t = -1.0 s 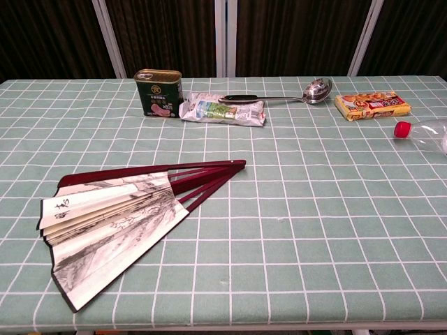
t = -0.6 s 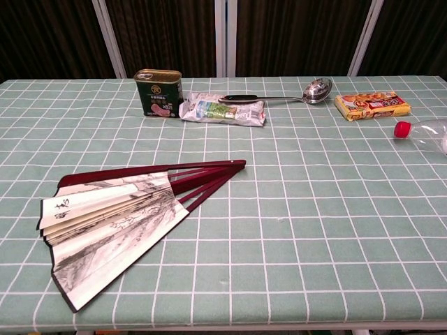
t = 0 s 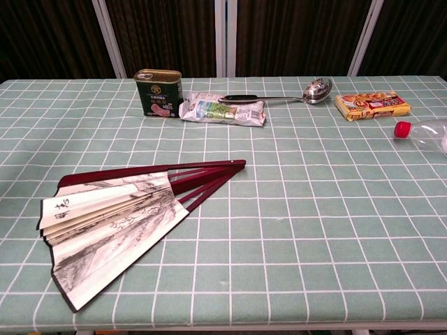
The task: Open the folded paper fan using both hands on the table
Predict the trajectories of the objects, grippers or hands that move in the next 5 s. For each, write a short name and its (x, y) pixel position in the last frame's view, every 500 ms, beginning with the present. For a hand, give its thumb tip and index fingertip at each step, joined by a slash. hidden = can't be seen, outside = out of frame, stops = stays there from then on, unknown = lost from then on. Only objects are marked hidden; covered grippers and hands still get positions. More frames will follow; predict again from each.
paper folding fan with dark red ribs: (126, 219) (126, 219) (126, 219) (126, 219) (125, 218) (114, 191) (91, 94) (89, 72) (99, 64) (113, 56) (151, 60)
left robot hand: outside (112, 155)/(138, 124) (142, 167)/(163, 146) (150, 177)/(167, 159) (153, 177)/(165, 162) (145, 146)/(145, 131) (106, 47)/(96, 27) (110, 4)/(100, 0) outside outside (116, 14)/(107, 10)
right robot hand: outside outside outside outside outside outside (437, 102)/(442, 83) (331, 136)/(288, 92) (228, 105)/(194, 73) (185, 71)/(179, 54) (223, 40)/(227, 26)

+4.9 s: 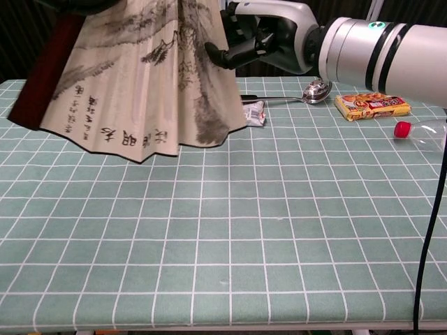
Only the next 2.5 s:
paper folding fan with dark red ribs: (143, 57) (182, 73) (192, 78) (213, 100) (208, 149) (207, 168)
left robot hand: (117, 1)/(108, 0) (110, 66)/(104, 50) (110, 91)/(110, 73) (117, 126)/(122, 112) (110, 183)/(167, 130) (94, 156)/(145, 77)
right robot hand: (207, 45)/(210, 30) (288, 20)/(295, 8) (323, 28)/(313, 14) (337, 74)/(324, 59) (347, 124)/(318, 73) (386, 148)/(357, 79)

